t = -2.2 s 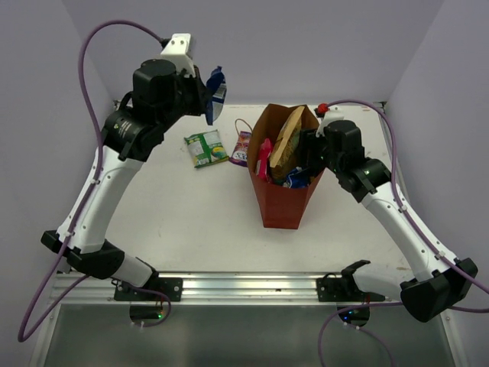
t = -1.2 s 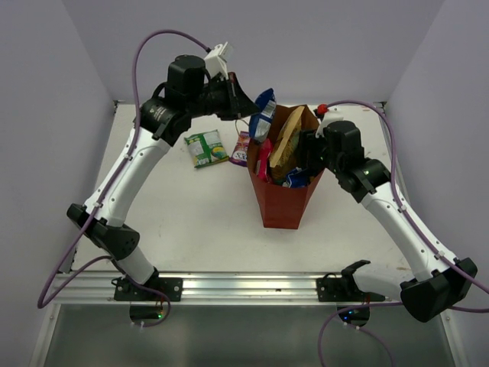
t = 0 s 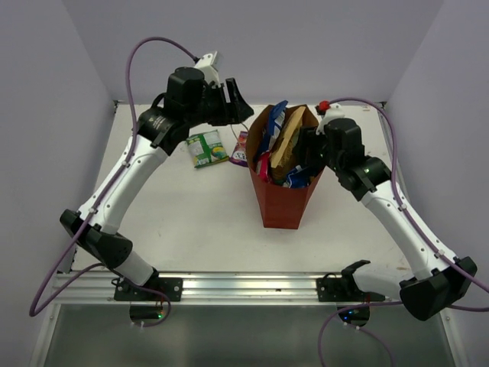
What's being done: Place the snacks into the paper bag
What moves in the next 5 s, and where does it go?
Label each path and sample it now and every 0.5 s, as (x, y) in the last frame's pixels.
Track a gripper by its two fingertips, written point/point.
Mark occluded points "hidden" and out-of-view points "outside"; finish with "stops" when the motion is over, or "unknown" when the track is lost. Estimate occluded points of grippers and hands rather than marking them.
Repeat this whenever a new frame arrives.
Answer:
blue and white snack packet: (272, 128) (272, 128) (277, 128) (283, 128) (280, 129) (279, 130) (281, 124) (282, 122) (272, 135) (269, 140) (268, 144)
tan snack pouch: (287, 145) (287, 145) (290, 146) (293, 148) (291, 148) (293, 149) (294, 149) (297, 149) stops
robot's left gripper: (235, 113)/(253, 111) (237, 135)/(255, 137) (255, 146)/(255, 146) (260, 142)/(260, 142) (257, 141)/(257, 141) (259, 141)/(259, 141) stops
robot's right gripper: (294, 150)/(311, 148) (281, 135)/(297, 136) (297, 140)/(297, 140) (301, 141)/(302, 141) (293, 122)/(309, 122) (283, 121)/(299, 123) (280, 123)/(280, 123) (281, 128)/(281, 128) (271, 144)/(271, 144) (271, 151)/(271, 151) (286, 132)/(307, 131)

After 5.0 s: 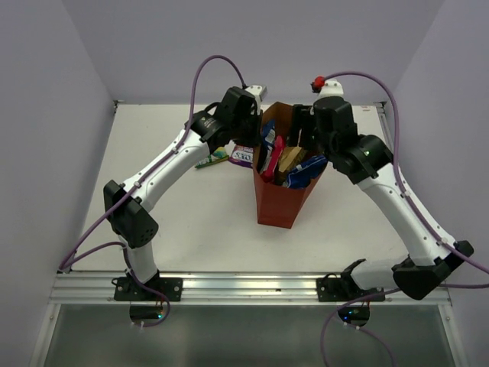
blue and white snack packet: (267, 144) (266, 144) (258, 143) (255, 142) (257, 146) (258, 151) stops
red paper bag: (288, 162) (288, 162) (279, 165) (275, 163) (276, 164) (277, 167) (280, 170) stops
tan snack pouch: (298, 149) (298, 147) (279, 144) (278, 142) (286, 145) (287, 148) stops
robot's left gripper: (261, 142)/(261, 142) (260, 142)/(260, 142) (260, 144)/(260, 144) (251, 150)/(251, 150) (241, 151)/(241, 151) (248, 153)/(248, 153) (249, 148)/(259, 150) (208, 106)/(238, 111) (176, 124)/(203, 121) (184, 140)/(200, 132) (188, 152)/(201, 145)
robot's right gripper: (291, 131)/(312, 130) (324, 144)/(345, 146) (310, 140)/(310, 140) (311, 140)/(311, 140) (309, 145)/(309, 145) (312, 149)/(312, 149) (320, 152)/(326, 152) (311, 142)/(337, 142) (313, 148)/(342, 145) (311, 153)/(339, 148) (308, 150)/(336, 145)

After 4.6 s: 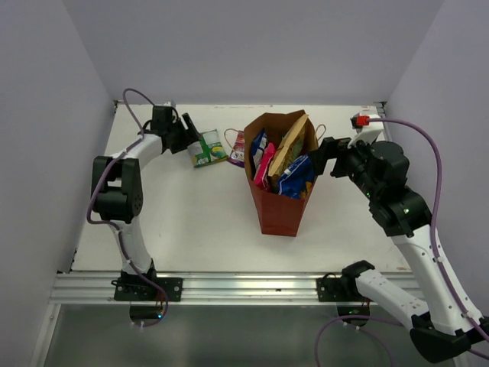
green snack packet: (206, 148) (206, 148) (203, 146) (195, 114) (205, 93) (239, 100) hidden hidden hidden hidden (279, 151)
red paper bag: (281, 171) (281, 171) (281, 171) (281, 171) (281, 171) (281, 171) (282, 171) (285, 171) (287, 171) (292, 173) (293, 174)
tan snack pouch: (288, 151) (288, 151) (288, 151) (288, 151) (288, 151) (288, 151) (289, 151) (295, 152) (301, 152) (308, 155) (309, 157)
robot's left gripper: (187, 147)/(202, 139) (191, 153)/(202, 147) (198, 147)/(198, 147) (185, 108)/(185, 108) (201, 86)/(202, 86) (241, 100)/(241, 100) (263, 125)/(263, 125) (273, 145)/(273, 145) (279, 141)/(279, 141) (286, 156)/(286, 156) (277, 138)/(294, 148)

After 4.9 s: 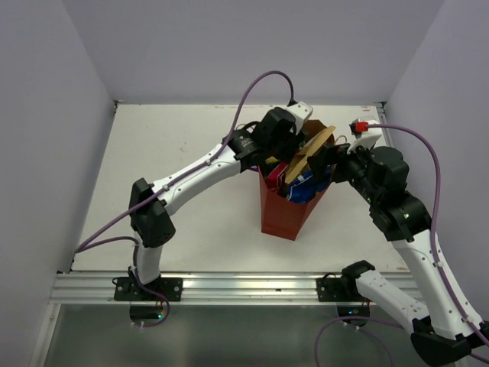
purple Fox's candy packet: (244, 151) (244, 151) (244, 151) (244, 151) (245, 151) (248, 149) (249, 145) (236, 148) (207, 150) (197, 128) (208, 107)
robot's left gripper: (279, 140)/(294, 151) (245, 98)/(276, 111) (193, 113)/(222, 114) (200, 155)/(219, 145) (226, 168)/(239, 152) (238, 165)/(249, 148) (242, 156)/(244, 154) (226, 159)/(226, 159) (197, 150)/(197, 150) (189, 124)/(189, 124) (196, 88)/(196, 88)
robot's right gripper: (309, 157)/(337, 152) (310, 157)/(338, 151) (310, 158)/(339, 152) (311, 160)/(339, 153) (312, 162)/(340, 155) (312, 165)/(340, 157) stops

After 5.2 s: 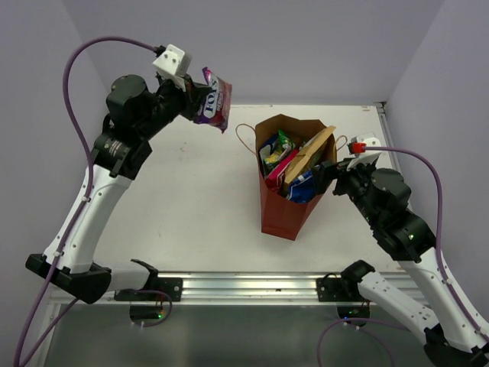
purple Fox's candy packet: (215, 100) (243, 134) (290, 151) (292, 161) (278, 160) (276, 161) (276, 161) (273, 157) (279, 156) (270, 161) (271, 161)
robot's left gripper: (210, 87)/(210, 87) (248, 112)/(248, 112) (275, 109)/(275, 109) (270, 119)/(282, 127) (224, 122)/(249, 132) (234, 147)/(254, 154) (249, 150)/(256, 152) (257, 150)/(257, 150) stops
robot's right gripper: (312, 167)/(343, 158) (312, 167)/(343, 158) (313, 167)/(344, 158) (310, 168)/(340, 159) (294, 152)/(320, 146) (276, 155)/(299, 154) (274, 154)/(285, 154) (275, 149)/(275, 149) (292, 148)/(292, 148) (275, 152)/(275, 152) (278, 155)/(278, 155)

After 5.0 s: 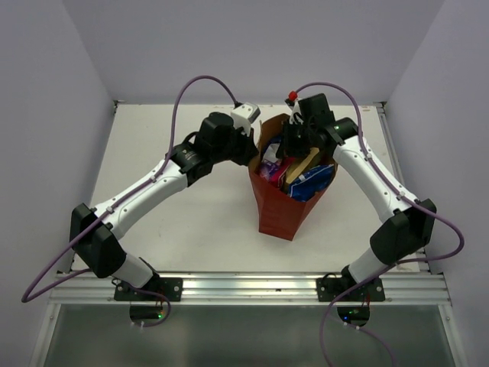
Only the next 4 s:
robot's left gripper: (258, 151)/(258, 151) (258, 151)/(258, 151) (258, 151)/(258, 151) (258, 151)/(258, 151) (242, 136)/(255, 140) (211, 115)/(242, 121) (127, 140)/(162, 138) (109, 184)/(142, 175) (108, 189)/(139, 178)
robot's right gripper: (278, 155)/(278, 155) (285, 152)/(291, 152) (284, 144)/(286, 144) (278, 157)/(279, 157) (281, 142)/(291, 142) (306, 127)/(338, 124) (366, 161)/(402, 166) (364, 184)/(398, 190) (362, 186)/(395, 192)

